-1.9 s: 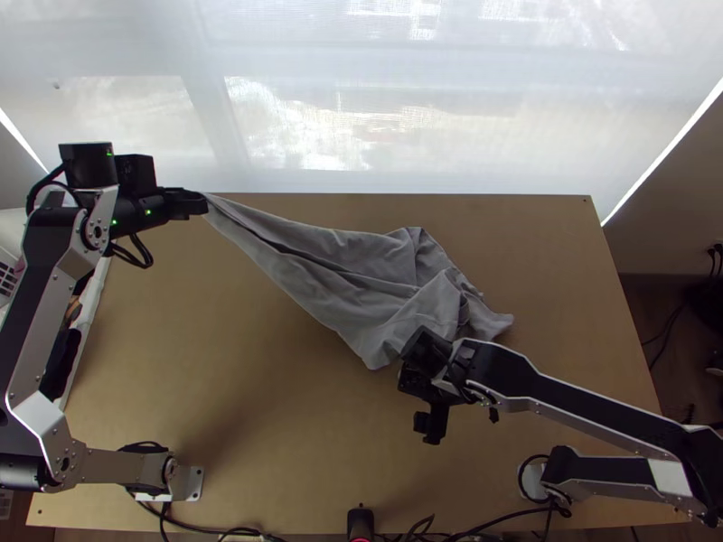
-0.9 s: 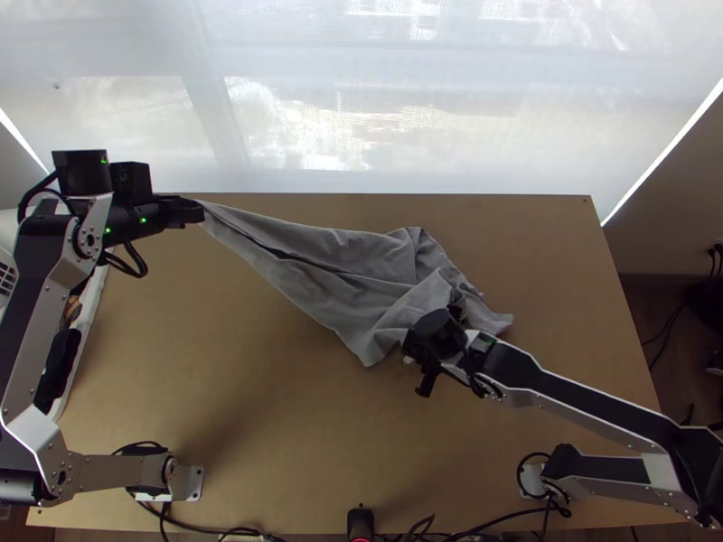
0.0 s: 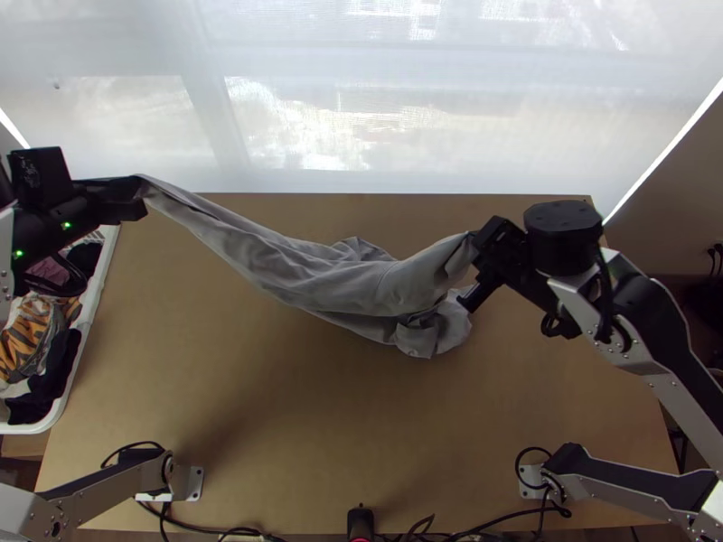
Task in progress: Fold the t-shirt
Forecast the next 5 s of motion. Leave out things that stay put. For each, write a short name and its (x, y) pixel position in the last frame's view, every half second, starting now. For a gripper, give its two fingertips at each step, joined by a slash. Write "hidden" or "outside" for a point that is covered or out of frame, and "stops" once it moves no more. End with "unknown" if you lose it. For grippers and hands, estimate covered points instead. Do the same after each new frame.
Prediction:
gray t-shirt: (345, 277) (330, 250) (339, 295) (346, 322) (349, 324) (350, 336) (344, 333) (333, 315) (322, 296) (326, 291) (333, 289)
robot's left gripper: (143, 182)/(143, 182) (26, 150)/(26, 150) outside outside outside outside outside outside (79, 202)/(79, 202) (170, 180)/(170, 180) (194, 167)/(194, 167)
robot's right gripper: (464, 235)/(464, 235) (562, 167)/(562, 167) (699, 175)/(699, 175) outside outside outside outside (578, 186)/(578, 186) (496, 175)/(496, 175) (479, 166)/(479, 166) (467, 150)/(467, 150)

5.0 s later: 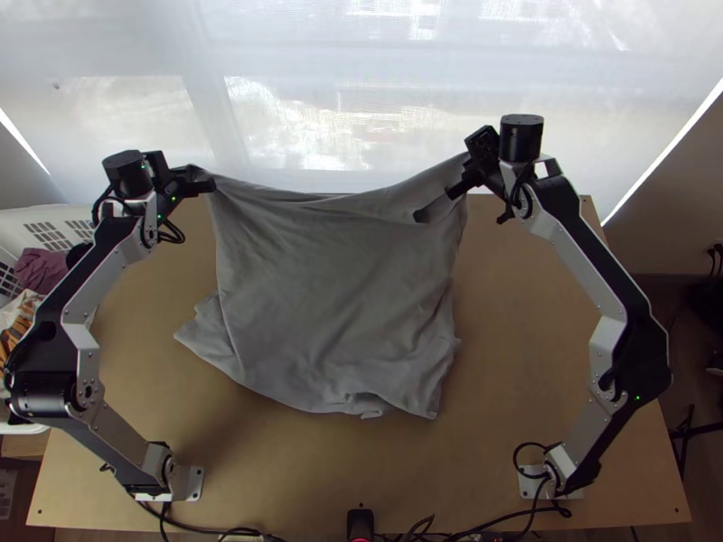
robot's left gripper: (194, 167)/(194, 167) (210, 162)/(210, 162) (222, 148)/(222, 148) (232, 161)/(232, 161) (210, 166)/(242, 164) (179, 232)/(216, 230) (165, 297)/(203, 297) (164, 307)/(200, 307) (180, 308)/(185, 308) (179, 316)/(179, 316) (186, 370)/(186, 370)
robot's right gripper: (467, 150)/(467, 150) (454, 152)/(454, 152) (443, 149)/(443, 149) (437, 162)/(437, 162) (428, 171)/(459, 150) (436, 153)/(475, 128) (444, 180)/(488, 148) (462, 205)/(508, 171) (467, 207)/(514, 173) (471, 207)/(518, 172) (464, 219)/(509, 183)

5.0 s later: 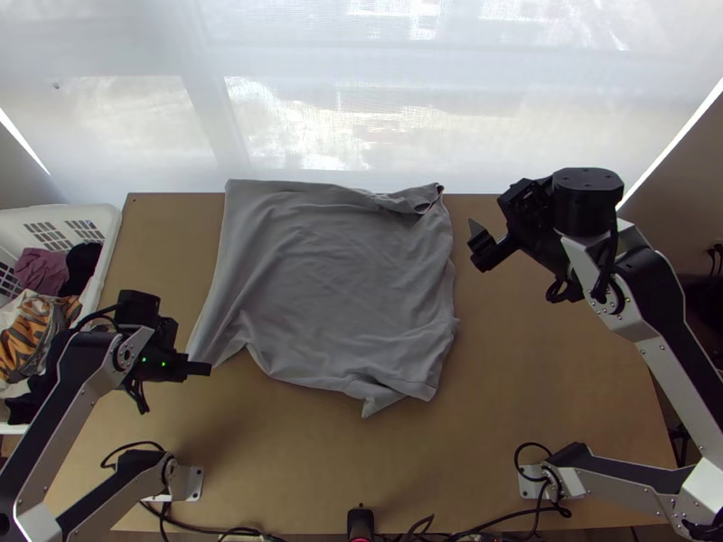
gray t-shirt: (331, 287) (330, 294) (330, 294) (330, 294) (330, 294) (331, 295) (329, 316) (332, 326) (336, 336) (338, 342) (338, 342)
robot's left gripper: (186, 370)/(186, 370) (179, 403)/(179, 403) (177, 397)/(177, 397) (173, 394)/(173, 394) (173, 391)/(173, 391) (172, 389)/(172, 389) (167, 414)/(167, 414) (160, 411)/(160, 411) (148, 399)/(180, 410) (157, 303)/(195, 306) (187, 242)/(219, 241)
robot's right gripper: (464, 219)/(509, 183) (429, 297)/(459, 254) (407, 411)/(414, 359) (385, 434)/(385, 387) (376, 430)/(378, 392) (389, 398)/(389, 397) (434, 416)/(434, 416) (451, 445)/(451, 445) (453, 473)/(446, 422) (437, 406)/(444, 357) (417, 346)/(434, 304)

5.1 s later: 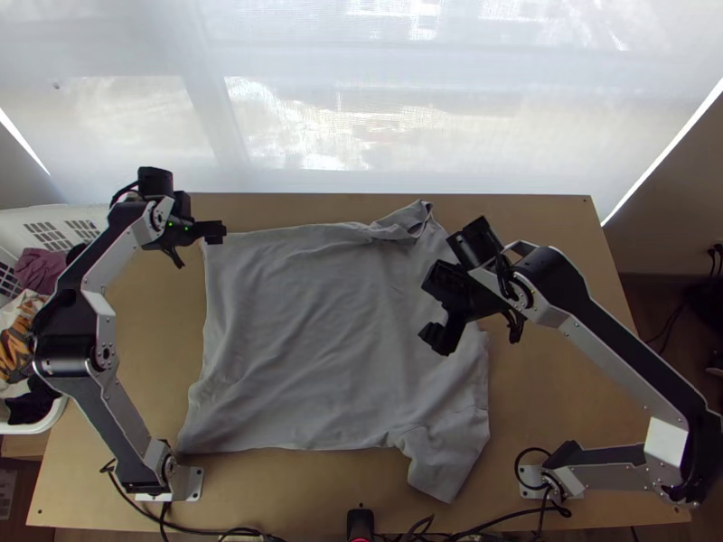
robot's left gripper: (191, 239)/(223, 237) (207, 238)/(221, 237) (213, 235)/(214, 235) (211, 230)/(211, 230) (211, 230)/(211, 230) (207, 229)/(208, 229) (201, 226)/(202, 226) (195, 230)/(196, 230) (197, 228)/(197, 228) (204, 237)/(205, 237) (195, 252)/(195, 252)
robot's right gripper: (416, 339)/(435, 298) (429, 261)/(457, 230) (416, 238)/(443, 209) (393, 250)/(414, 223) (400, 237)/(402, 233) (406, 224)/(406, 223) (412, 206)/(412, 206) (419, 214)/(419, 214) (420, 232)/(420, 232) (426, 252)/(426, 252) (433, 273)/(433, 273)

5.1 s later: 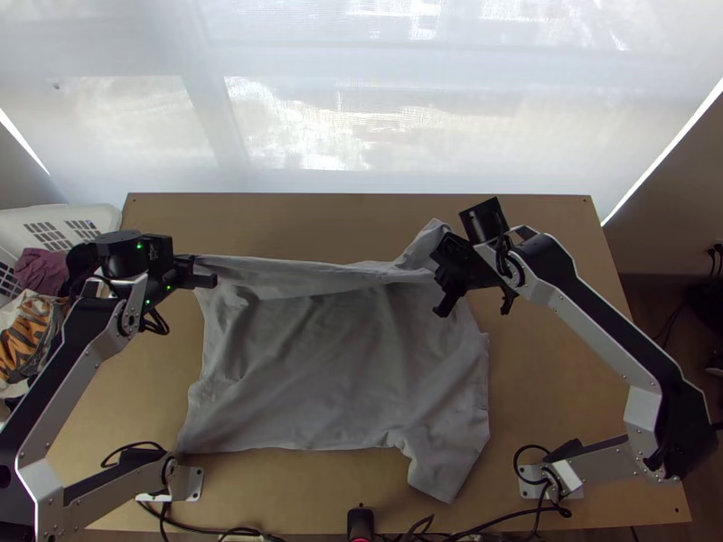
robot's left gripper: (194, 257)/(194, 257) (202, 285)/(202, 285) (209, 309)/(210, 309) (201, 328)/(226, 335) (173, 397)/(209, 406) (166, 424)/(202, 432) (173, 422)/(208, 428) (181, 426)/(209, 432) (200, 427)/(202, 428) (203, 414)/(203, 414) (202, 411)/(202, 411)
robot's right gripper: (433, 278)/(433, 278) (431, 304)/(431, 304) (432, 322)/(432, 322) (425, 333)/(443, 302) (436, 324)/(460, 288) (444, 328)/(469, 290) (445, 325)/(471, 287) (443, 320)/(469, 283) (441, 313)/(468, 274) (440, 368)/(456, 322) (457, 449)/(455, 395)

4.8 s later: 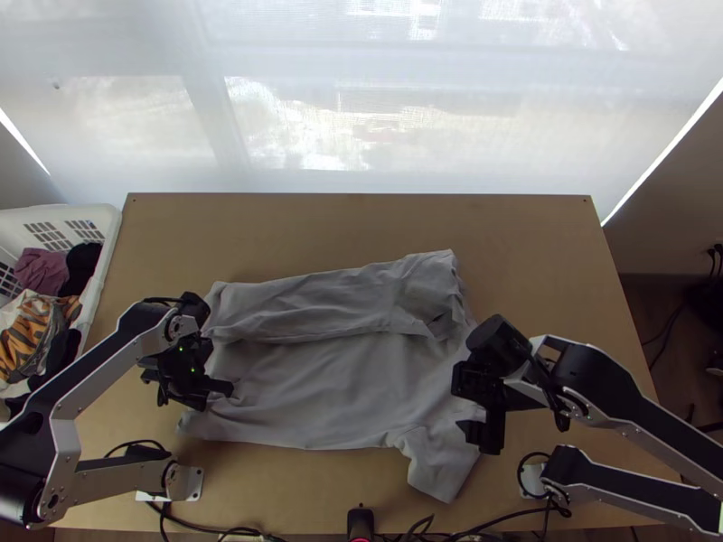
gray t-shirt: (345, 365) (345, 364) (345, 363) (344, 362) (343, 355) (340, 336) (340, 322) (338, 315) (339, 308) stops
robot's left gripper: (203, 412)/(203, 412) (200, 410)/(200, 410) (198, 409)/(198, 409) (199, 404)/(199, 404) (197, 400)/(197, 400) (189, 374)/(189, 374) (185, 346)/(185, 346) (187, 311)/(187, 311) (198, 279)/(198, 279) (213, 273)/(213, 273) (223, 273)/(226, 273)
robot's right gripper: (455, 426)/(460, 374) (451, 471)/(440, 417) (438, 485)/(423, 437) (427, 468)/(425, 461) (418, 432)/(418, 432) (424, 361)/(424, 361) (437, 317)/(437, 317) (438, 278)/(438, 277) (439, 257)/(439, 257) (442, 253)/(442, 252) (439, 255)/(441, 251)

